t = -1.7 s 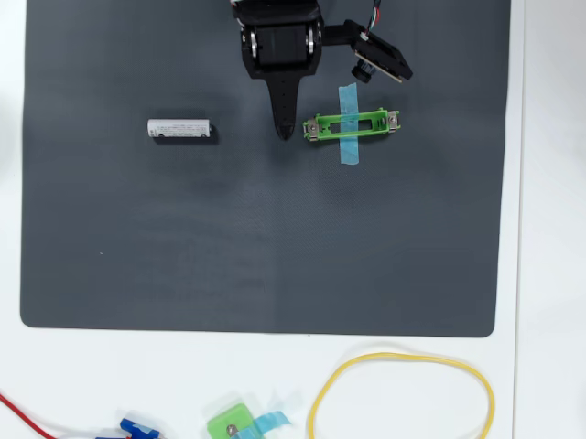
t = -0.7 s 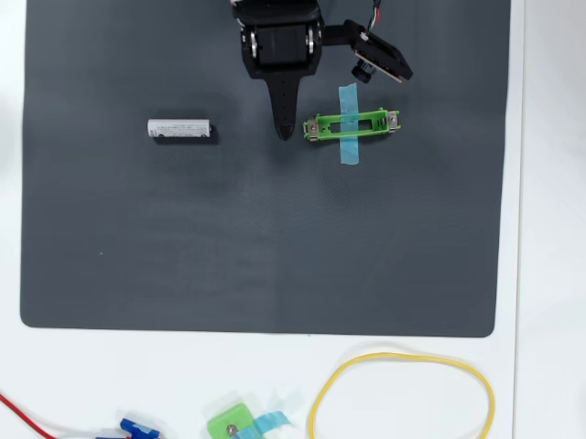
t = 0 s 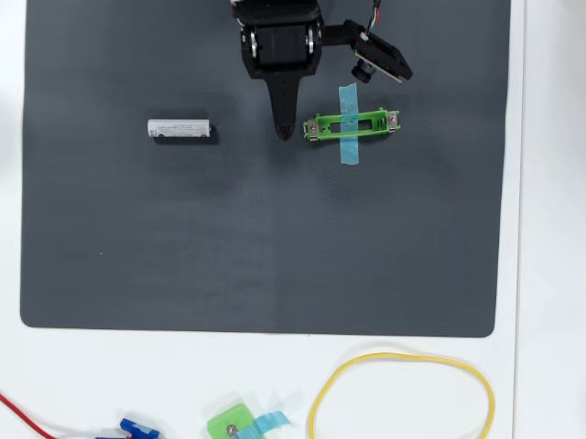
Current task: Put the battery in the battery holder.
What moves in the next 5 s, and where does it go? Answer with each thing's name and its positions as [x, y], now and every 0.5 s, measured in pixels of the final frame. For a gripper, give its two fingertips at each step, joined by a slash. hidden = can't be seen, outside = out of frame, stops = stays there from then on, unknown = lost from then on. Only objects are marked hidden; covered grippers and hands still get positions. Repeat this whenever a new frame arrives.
gripper: [288, 153]/[288, 153] [289, 140]/[289, 140] [290, 134]/[290, 134] [248, 128]/[248, 128] [244, 115]/[244, 115] [232, 112]/[234, 86] [236, 102]/[237, 76] [224, 118]/[226, 82] [211, 119]/[215, 82] [211, 118]/[216, 82] [213, 112]/[218, 76]

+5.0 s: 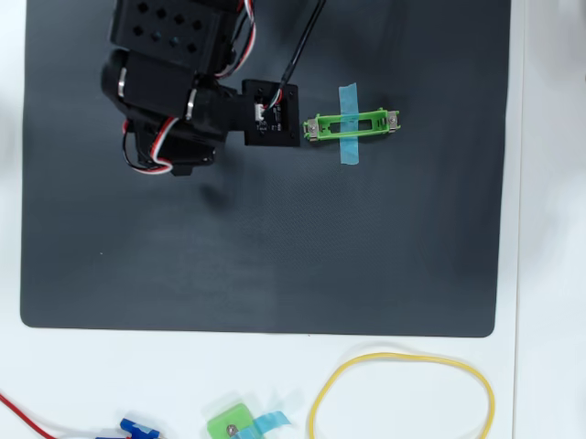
gripper: [213, 112]/[218, 76] [218, 100]/[223, 63] [218, 100]/[223, 63] [221, 93]/[226, 57] [222, 96]/[228, 61] [224, 94]/[230, 59] [225, 96]/[229, 61] [224, 98]/[229, 63] [222, 103]/[228, 68] stops

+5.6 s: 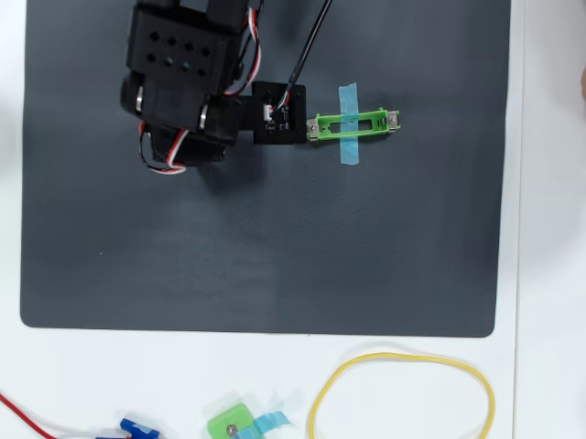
white cylindrical battery: hidden hidden hidden [214, 116] [231, 116] [249, 115] [268, 113] [306, 104] [331, 105] [320, 118] [325, 122]
gripper: [227, 101]/[230, 73] [227, 101]/[228, 93] [219, 106]/[221, 98] [266, 113]/[266, 105] [270, 113]/[271, 105] [278, 113]/[279, 105] [295, 107]/[296, 99] [326, 94]/[325, 86] [350, 99]/[348, 92] [333, 119]/[333, 112] [344, 115]/[343, 108]

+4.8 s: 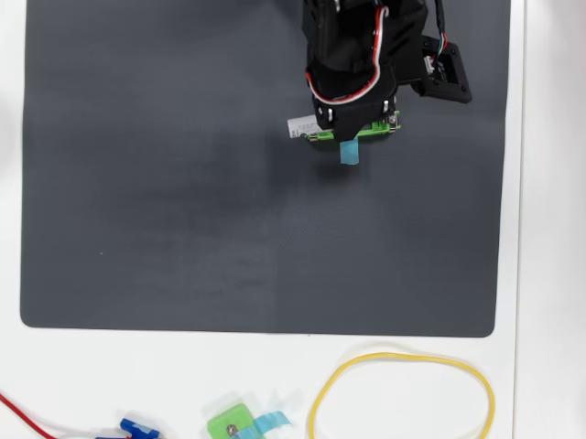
white cylindrical battery: [320, 123] [329, 122] [331, 126] [334, 126] [349, 124] [356, 125] [354, 128] [352, 131] [351, 131] [355, 127] [355, 126]
gripper: [339, 117]/[338, 110] [344, 115]/[343, 108] [347, 122]/[346, 114] [347, 122]/[346, 114] [362, 108]/[360, 101] [372, 123]/[370, 116] [367, 125]/[366, 118] [363, 127]/[363, 120] [359, 126]/[358, 119] [365, 122]/[364, 115] [364, 121]/[364, 114]

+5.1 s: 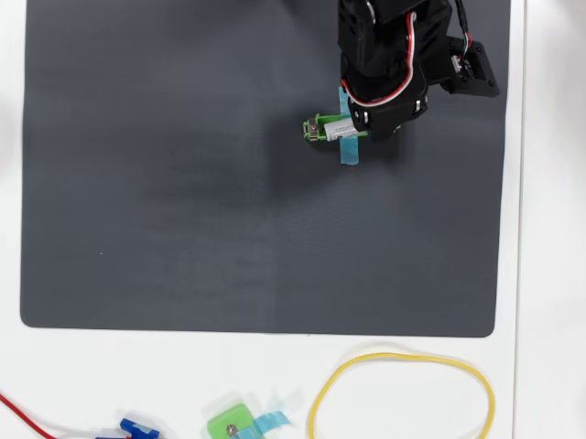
gripper: [364, 121]/[364, 114] [363, 121]/[362, 114] [362, 122]/[362, 115] [359, 122]/[359, 114] [359, 122]/[359, 115] [359, 122]/[359, 114] [360, 124]/[360, 112] [366, 129]/[365, 117] [367, 128]/[365, 116] [358, 128]/[355, 116] [358, 127]/[358, 127]

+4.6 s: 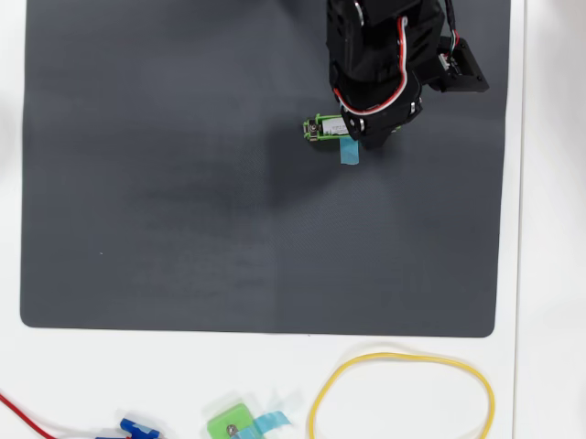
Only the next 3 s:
gripper: [358, 128]/[356, 117] [358, 127]/[358, 127] [363, 125]/[363, 125] [356, 118]/[356, 118] [367, 128]/[367, 128] [342, 125]/[342, 125] [334, 145]/[334, 145]

